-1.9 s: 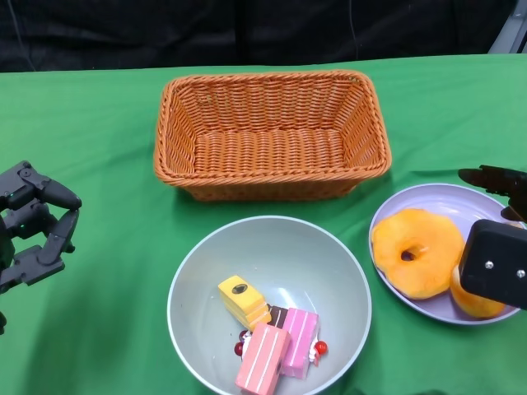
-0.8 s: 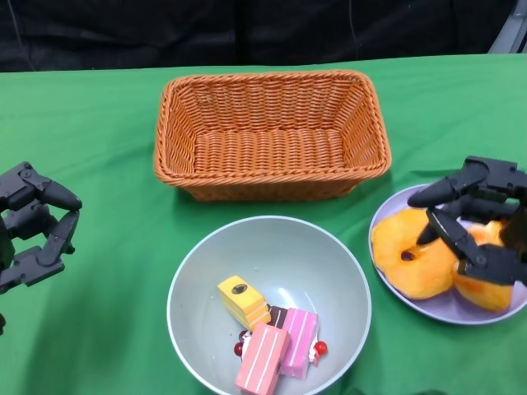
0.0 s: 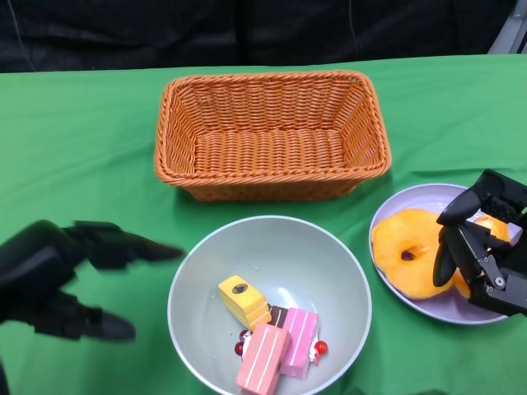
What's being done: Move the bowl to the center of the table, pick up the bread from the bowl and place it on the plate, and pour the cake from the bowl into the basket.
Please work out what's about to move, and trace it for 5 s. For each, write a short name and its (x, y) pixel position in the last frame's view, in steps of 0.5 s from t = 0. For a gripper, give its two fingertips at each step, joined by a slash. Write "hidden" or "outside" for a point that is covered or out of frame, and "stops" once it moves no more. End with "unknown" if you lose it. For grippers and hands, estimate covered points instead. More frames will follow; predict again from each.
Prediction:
pale blue-grey bowl: (269, 306) (269, 306) (269, 306) (267, 308) (265, 309) (271, 297) (277, 285) (282, 226) (287, 156) (292, 86) (294, 63)
yellow cake slice: (245, 302) (245, 302) (245, 302) (244, 302) (244, 302) (246, 294) (249, 286) (255, 232) (263, 166) (270, 100) hidden
salmon striped cake slice: (263, 359) (263, 359) (263, 359) (257, 360) (251, 360) (264, 344) (277, 327) (286, 260) (293, 180) (300, 100) hidden
bright pink striped cake slice: (300, 343) (300, 343) (300, 343) (296, 346) (292, 350) (301, 333) (309, 315) (311, 249) (312, 171) (313, 92) hidden
chocolate striped cake slice: (273, 326) (273, 326) (273, 326) (270, 328) (268, 329) (275, 316) (282, 302) hidden hidden hidden hidden
left gripper: (134, 332)/(184, 253) (133, 357)/(198, 303) (154, 365)/(211, 340) (166, 363)/(219, 342) (178, 361)/(226, 343) (192, 357)/(228, 342) (207, 352)/(229, 340) (221, 298)/(234, 276) (235, 232)/(240, 197) (249, 166)/(246, 118) (262, 111)/(250, 76)
right gripper: (448, 226)/(437, 221) (450, 226)/(440, 221) (446, 225)/(436, 219) (445, 225)/(434, 219) (443, 226)/(431, 220) (443, 227)/(431, 221) (442, 229)/(431, 222) (440, 232)/(428, 225) (437, 236)/(424, 229) (434, 240)/(420, 233) (433, 244)/(418, 237)

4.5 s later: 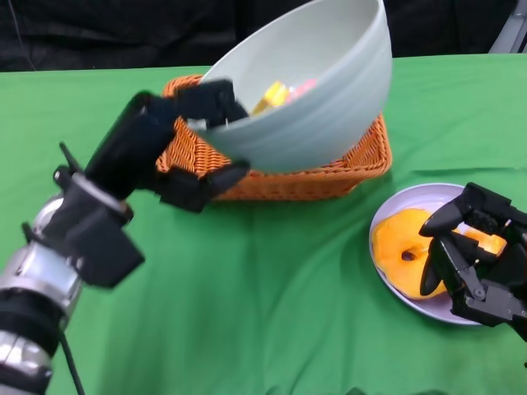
pale blue-grey bowl: (292, 86) (294, 63) (296, 40) (288, 38) (274, 49) (268, 56) (270, 63) (262, 95) (254, 128) (243, 163) (223, 202)
yellow cake slice: (270, 100) hidden hidden hidden hidden (211, 153) (212, 164) hidden hidden hidden hidden
salmon striped cake slice: (300, 100) hidden hidden hidden hidden (277, 160) (276, 160) hidden hidden hidden hidden
bright pink striped cake slice: (313, 92) hidden hidden hidden hidden (246, 139) (246, 136) hidden hidden hidden hidden
left gripper: (249, 166)/(246, 118) (262, 111)/(250, 76) (275, 56)/(254, 33) (264, 27)/(252, 27) (236, 17)/(246, 43) (219, 11)/(243, 54) (215, 29)/(240, 68) (205, 110)/(225, 128) (194, 192)/(210, 189) (182, 263)/(194, 244) (163, 290)/(175, 277)
right gripper: (434, 240)/(420, 233) (433, 244)/(418, 237) (432, 249)/(417, 241) (431, 254)/(416, 247) (430, 259)/(416, 253) (428, 265)/(414, 259) (426, 269)/(412, 264) stops

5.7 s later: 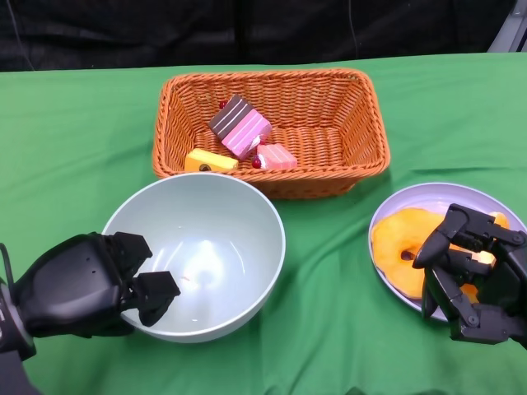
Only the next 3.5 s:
left gripper: (135, 328)/(148, 323) (141, 332)/(186, 275) (153, 322)/(212, 231) (187, 264)/(191, 206) (150, 258)/(151, 277) (118, 266)/(124, 324) (109, 272)/(116, 317) (106, 276)/(115, 297)
right gripper: (427, 270)/(413, 266) (425, 271)/(410, 267) (422, 272)/(407, 268) (417, 272)/(402, 268) (417, 281)/(402, 276) (419, 314)/(404, 309) (421, 328)/(406, 323) (422, 319)/(407, 313)

